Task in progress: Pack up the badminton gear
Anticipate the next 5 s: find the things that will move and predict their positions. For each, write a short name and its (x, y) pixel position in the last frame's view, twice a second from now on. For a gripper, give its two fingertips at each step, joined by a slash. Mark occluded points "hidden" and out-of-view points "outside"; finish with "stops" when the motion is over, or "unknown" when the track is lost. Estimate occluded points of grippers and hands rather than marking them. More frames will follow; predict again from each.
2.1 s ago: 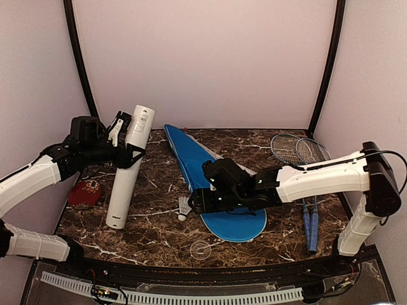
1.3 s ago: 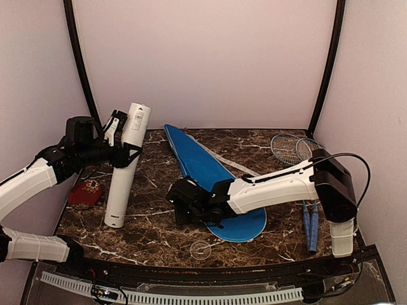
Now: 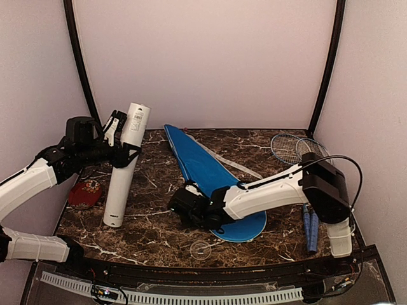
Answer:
white shuttlecock tube: (127, 165) (129, 168) (139, 180) (148, 193) (158, 205) (160, 209) (161, 213) (162, 216) (161, 218) (161, 219) (162, 222)
white shuttlecock: hidden (201, 179) (216, 181) (232, 184) (247, 187) (240, 196) (233, 205) (227, 213) (225, 214) (221, 218) (218, 222)
robot's left gripper: (130, 145)/(140, 150) (134, 149)/(143, 156) (159, 172)/(165, 186) (166, 191)/(170, 209) (168, 195)/(172, 214) (173, 203)/(175, 222) (174, 207)/(175, 226) (175, 208)/(176, 227) (175, 210)/(176, 229) stops
robot's right gripper: (188, 213)/(195, 212) (200, 191)/(207, 189) (239, 182)/(243, 182) (254, 190)/(257, 190) (257, 197)/(258, 198) (242, 216)/(243, 216) (240, 221)/(241, 221) (237, 222)/(238, 222) (235, 222)/(237, 222) (231, 226)/(233, 226) (228, 228)/(230, 228)

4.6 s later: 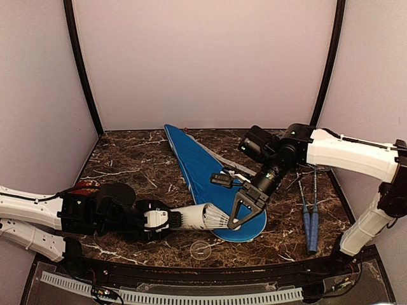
white shuttlecock tube: (161, 219) (163, 223) (165, 227) (164, 229) (162, 231) (163, 231) (165, 230) (164, 225) (163, 208) (163, 194) (163, 193)
white shuttlecock: (220, 219) (217, 224) (214, 229) (212, 233) (210, 236) (212, 236) (215, 236) (217, 227) (213, 196) (200, 160) (196, 154)
robot's left gripper: (175, 211)/(176, 230) (174, 213)/(175, 232) (175, 219)/(175, 238) (176, 221)/(175, 240) (174, 221)/(174, 240) (174, 222)/(174, 241) (176, 222)/(177, 240) (177, 216)/(179, 234) (174, 198)/(178, 215) (171, 182)/(176, 198) (172, 182)/(176, 197)
robot's right gripper: (230, 228)/(232, 228) (226, 230)/(229, 230) (220, 237)/(223, 237) (216, 246)/(219, 246) (215, 244)/(218, 245) (218, 240)/(221, 243) (216, 235)/(223, 239) (215, 213)/(225, 220) (223, 158)/(229, 164) (219, 157)/(225, 149) (201, 153)/(209, 140)

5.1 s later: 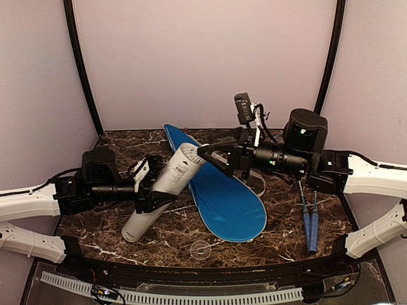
white shuttlecock tube: (163, 193) (163, 193) (162, 193) (161, 194) (159, 193) (160, 193) (160, 193) (158, 190) (132, 168) (128, 166) (127, 165)
white shuttlecock: (195, 154) (194, 154) (193, 159) (192, 163) (191, 163) (192, 163) (188, 164) (185, 161) (146, 123) (139, 119) (137, 118)
robot's left gripper: (172, 182)/(177, 197) (172, 182)/(176, 198) (170, 183)/(173, 200) (169, 184)/(173, 202) (168, 183)/(172, 200) (167, 182)/(172, 199) (167, 182)/(172, 199) (165, 178)/(171, 195) (132, 148)/(143, 158) stops
robot's right gripper: (198, 152)/(206, 141) (195, 154)/(198, 150) (192, 154)/(195, 151) (186, 163)/(190, 160) (187, 158)/(197, 151) (203, 154)/(206, 152) (192, 158)/(195, 157) (197, 158)/(206, 154) (211, 210)/(223, 205) (202, 241)/(213, 235) (202, 246)/(209, 241)

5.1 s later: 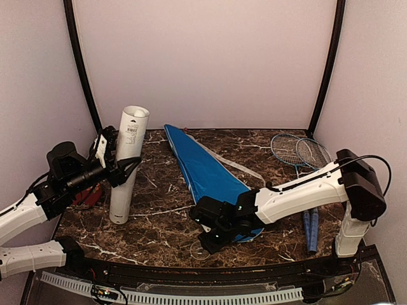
white shuttlecock tube: (127, 165) (135, 170) (148, 181) (154, 186) (156, 188) (158, 190) (159, 191) (158, 193) (156, 195) (156, 206) (156, 229)
white shuttlecock: (137, 118) (147, 127) (166, 145) (176, 153) (181, 157) (183, 158) (184, 159) hidden hidden hidden hidden
clear plastic lid: (200, 250) (206, 235) (217, 191) (208, 164) (193, 150) (189, 150) (188, 153) (191, 157) (195, 161) (197, 164) hidden
robot's left gripper: (130, 147)/(140, 159) (131, 148)/(142, 160) (156, 169)/(162, 185) (164, 175)/(168, 193) (165, 177)/(169, 195) (167, 179)/(170, 197) (167, 180)/(171, 198) (167, 182)/(172, 199) (168, 184)/(173, 201) (170, 190)/(174, 207) (177, 221)/(180, 234)
robot's right gripper: (203, 247)/(209, 243) (206, 246)/(206, 245) (224, 187)/(224, 187) (208, 142)/(209, 142) (198, 145)/(198, 145) (193, 146)/(193, 146) (192, 152)/(192, 152) (196, 157)/(196, 157) (197, 161)/(198, 160) (201, 169)/(201, 169) (215, 208)/(215, 208)

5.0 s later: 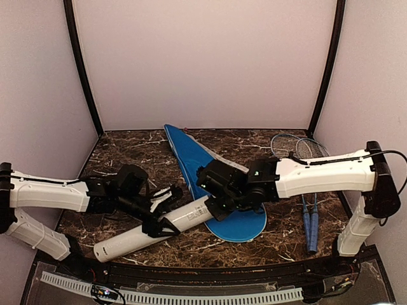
white shuttlecock tube: (156, 229) (156, 239) (149, 243) (134, 242) (134, 242) (134, 242) (134, 242) (141, 231) (159, 207) (177, 189) (186, 180)
white shuttlecock: hidden hidden hidden hidden (184, 240) (185, 240) (186, 239) (191, 220) (196, 176) (190, 148) (188, 135)
clear plastic lid: hidden hidden (211, 233) (200, 227) (213, 213) (226, 205) (230, 209) (234, 208) (238, 199) (239, 193) (239, 191)
robot's left gripper: (176, 219)/(179, 232) (185, 227)/(188, 243) (193, 226)/(196, 245) (193, 228)/(196, 247) (187, 210)/(191, 236) (180, 223)/(185, 247) (177, 232)/(181, 256) (180, 219)/(185, 237) (186, 162)/(199, 179) (182, 141)/(197, 155) (184, 137)/(199, 150)
robot's right gripper: (214, 204)/(214, 204) (218, 226)/(218, 226) (212, 232)/(212, 232) (203, 226)/(203, 226) (214, 213)/(214, 213) (232, 203)/(232, 203) (236, 208)/(236, 208) (240, 207)/(240, 207) (245, 197)/(245, 197) (245, 189)/(246, 189) (247, 189)/(247, 189)

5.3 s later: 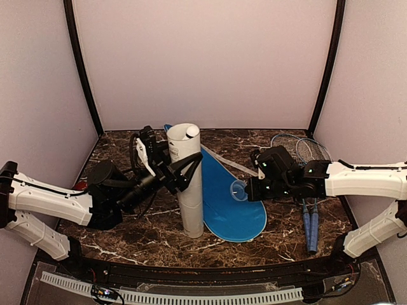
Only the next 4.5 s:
white shuttlecock: (189, 136) (185, 139) (184, 140) (184, 140) (184, 140) (183, 141) (183, 141) (177, 140) (178, 144) (178, 146)
clear plastic lid: (239, 191) (239, 191) (239, 191) (239, 191) (238, 191) (238, 192) (237, 193) (238, 195) (239, 195) (235, 162)
robot's left gripper: (186, 141)/(201, 155) (182, 143)/(198, 160) (167, 143)/(186, 159) (154, 121)/(169, 134) (168, 100)/(190, 101) (172, 127)/(194, 128) (171, 134)/(191, 135) (171, 137)/(186, 135) (170, 140)/(187, 137) (166, 129)/(184, 128)
robot's right gripper: (247, 189)/(247, 189) (246, 189)/(247, 189) (246, 189)/(246, 189) (245, 188)/(245, 188) (245, 191)/(245, 191) (244, 192)/(244, 192) (243, 192)/(244, 192) (244, 193)/(244, 193) (245, 194)/(245, 194) (241, 162)/(241, 162)

